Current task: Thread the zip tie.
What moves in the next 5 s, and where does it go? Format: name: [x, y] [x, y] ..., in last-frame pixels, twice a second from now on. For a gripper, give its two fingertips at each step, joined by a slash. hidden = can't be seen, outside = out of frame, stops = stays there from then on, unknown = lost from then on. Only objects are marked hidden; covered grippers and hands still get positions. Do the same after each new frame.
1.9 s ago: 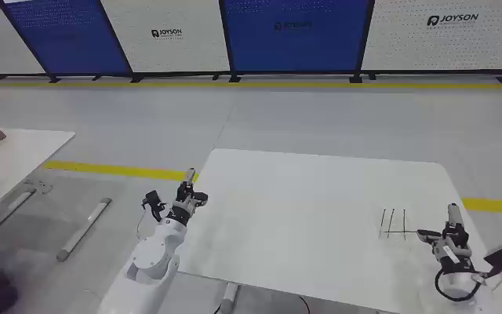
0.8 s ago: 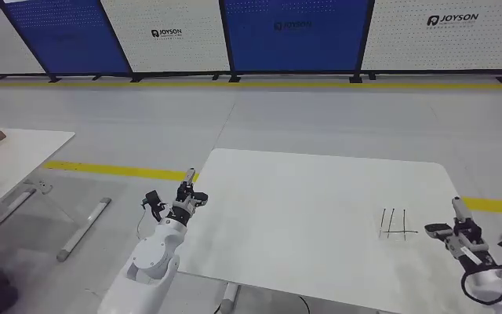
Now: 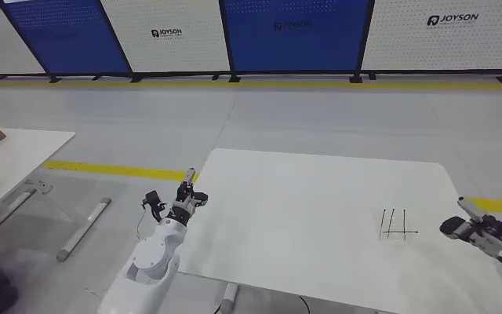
robot's right gripper: [461, 199]/[442, 223] [426, 202]/[429, 232] [426, 203]/[428, 232] [417, 202]/[424, 238] [423, 201]/[430, 237] [426, 215]/[448, 240] [415, 222]/[443, 231] [414, 223]/[441, 233] [406, 224]/[433, 235] [404, 227]/[422, 237] [406, 228]/[419, 236]

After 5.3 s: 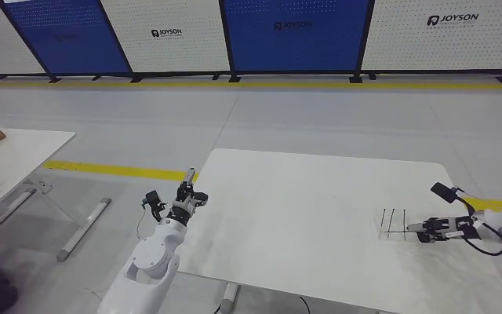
black zip tie: [401, 232] [399, 231] [400, 229] [408, 224] [413, 216] [400, 193] [372, 192] [344, 191] [329, 188] [320, 192] [311, 198]
robot's left gripper: [202, 193]/[192, 166] [202, 193]/[192, 166] [202, 193]/[192, 166] [202, 193]/[192, 166] [202, 193]/[192, 166] [202, 193]/[192, 166] [202, 193]/[192, 166] [208, 188]/[199, 161] [220, 192]/[217, 162] [252, 198]/[261, 170] [270, 217]/[278, 186]
robot's right gripper: [407, 229]/[418, 235] [410, 230]/[415, 234] [413, 232]/[413, 232] [425, 232]/[426, 232] [429, 220]/[430, 220] [416, 197]/[416, 197] [383, 205]/[384, 204] [360, 184]/[361, 184] [347, 189]/[348, 189] [334, 190]/[334, 190] [313, 201]/[313, 200]

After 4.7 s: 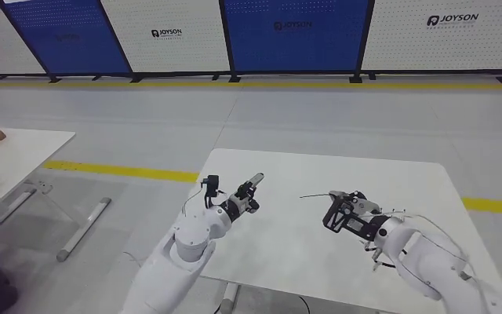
black zip tie: [316, 195] [308, 200] [301, 204] [299, 206] [299, 206] [299, 206] [298, 207] [293, 209] [288, 210] [285, 210] [282, 209]
robot's left gripper: [254, 200]/[263, 172] [270, 216]/[278, 185] [285, 226]/[286, 188] [298, 231]/[295, 189] [304, 230]/[297, 185] [305, 213]/[302, 195] [304, 204]/[304, 204] [297, 200]/[297, 199] [292, 208]/[292, 208] [285, 206]/[285, 206] [286, 206]/[286, 206]
robot's right gripper: [330, 194]/[331, 193] [313, 201]/[313, 200] [312, 200]/[313, 200] [309, 203]/[309, 202] [309, 203]/[309, 202] [309, 203]/[309, 202] [309, 203]/[309, 202] [305, 222]/[319, 188] [310, 229]/[337, 185] [325, 219]/[351, 191] [325, 219]/[351, 191]

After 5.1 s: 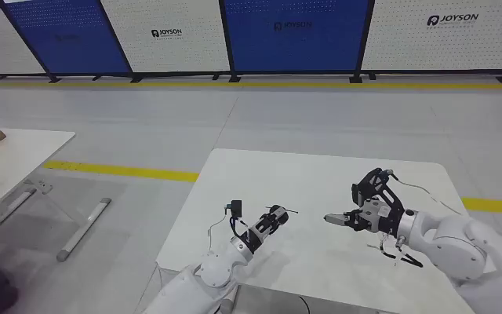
black zip tie: [282, 209] [282, 209] [282, 209] [282, 209] [284, 206] [286, 203] [278, 194] [280, 200] [287, 198] [288, 210] [289, 214]
robot's left gripper: [286, 206]/[286, 206] [285, 207]/[285, 207] [285, 207]/[285, 207] [285, 207]/[285, 207] [285, 207]/[285, 207] [290, 199]/[290, 199] [279, 186]/[279, 186] [285, 200]/[285, 200] [293, 192]/[293, 192] [292, 206]/[292, 206] [294, 211]/[294, 211]
robot's right gripper: [325, 219]/[351, 191] [342, 197]/[387, 184] [373, 193]/[423, 191] [376, 194]/[427, 192] [371, 203]/[418, 202] [366, 201]/[412, 200] [366, 201]/[412, 200] [366, 201]/[412, 200] [366, 201]/[412, 200] [366, 201]/[412, 200] [364, 206]/[408, 204]

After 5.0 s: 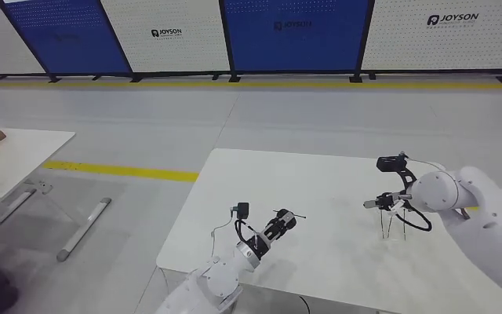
robot's right gripper: [364, 206]/[408, 204] [368, 211]/[412, 209] [371, 209]/[416, 214] [373, 211]/[421, 217] [374, 214]/[420, 217] [380, 218]/[409, 221] [384, 220]/[404, 224] [384, 222]/[399, 225] [385, 225]/[395, 226] [386, 223]/[397, 225] [391, 225]/[392, 225]

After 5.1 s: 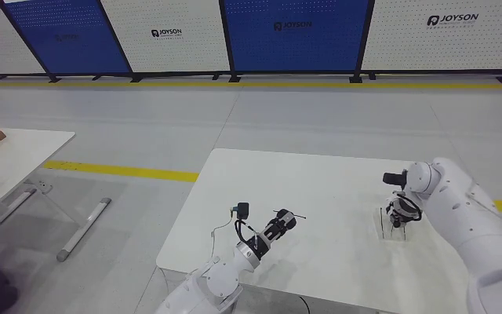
black zip tie: [393, 221] [394, 214] [396, 214] [385, 210] [366, 200] [358, 196] [358, 196] [355, 196] [349, 196] [332, 201] [329, 201]
robot's right gripper: [391, 223]/[392, 223] [392, 215]/[392, 215] [392, 203]/[392, 203] [392, 214]/[392, 214] [355, 194]/[355, 193] [355, 194]/[355, 193] [355, 194]/[355, 193] [354, 193]/[354, 193] [346, 192]/[346, 192] [330, 198]/[330, 198] [327, 197]/[327, 197]

